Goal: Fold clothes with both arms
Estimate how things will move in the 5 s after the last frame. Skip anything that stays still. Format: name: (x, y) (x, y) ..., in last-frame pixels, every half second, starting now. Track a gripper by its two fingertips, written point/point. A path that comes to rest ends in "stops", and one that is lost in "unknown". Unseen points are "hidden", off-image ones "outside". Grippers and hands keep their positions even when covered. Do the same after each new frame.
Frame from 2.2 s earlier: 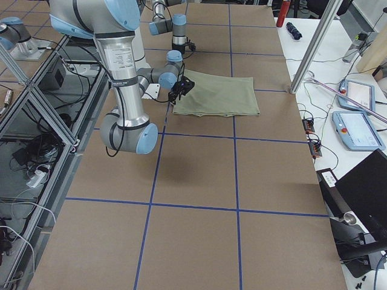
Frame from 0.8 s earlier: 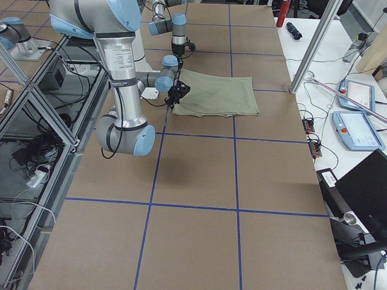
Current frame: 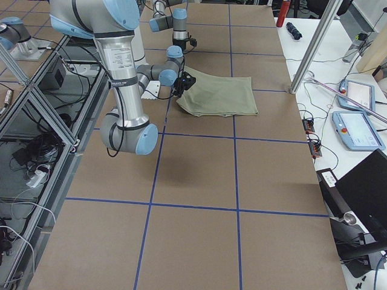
olive green shirt: (216, 94) (220, 94) (224, 94) (228, 94) stops
robot's left gripper: (179, 71)/(180, 72) (179, 66)/(179, 66) (195, 64)/(195, 64) (217, 66)/(217, 66) (230, 70)/(230, 70) (242, 68)/(245, 69) (250, 57)/(257, 59) (250, 41)/(256, 45) (247, 25)/(249, 30) (240, 15)/(240, 21) (232, 9)/(230, 15)
robot's right gripper: (181, 97)/(181, 98) (187, 93)/(186, 93) (206, 89)/(205, 90) (225, 91)/(225, 92) (236, 94)/(235, 95) (246, 99)/(243, 103) (257, 94)/(249, 104) (257, 90)/(252, 100) (262, 104)/(262, 117) (253, 134)/(258, 150) (243, 156)/(249, 173)

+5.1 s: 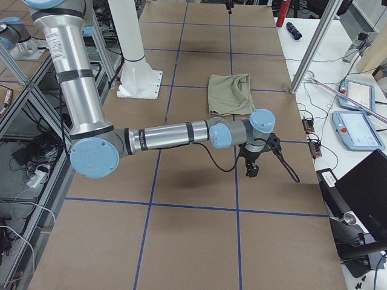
robot's left gripper: (232, 9)/(230, 15) (231, 7)/(228, 13) (233, 6)/(231, 12) (230, 7)/(229, 14) (226, 7)/(224, 13) outside/(219, 4) outside stops
robot's right gripper: (241, 158)/(248, 175) (236, 162)/(242, 181) (230, 167)/(236, 186) (226, 172)/(231, 191) (225, 170)/(229, 189) (221, 166)/(224, 186) (220, 171)/(222, 190) (213, 179)/(215, 199) (208, 187)/(209, 207) (211, 181)/(212, 202) (211, 180)/(213, 201)

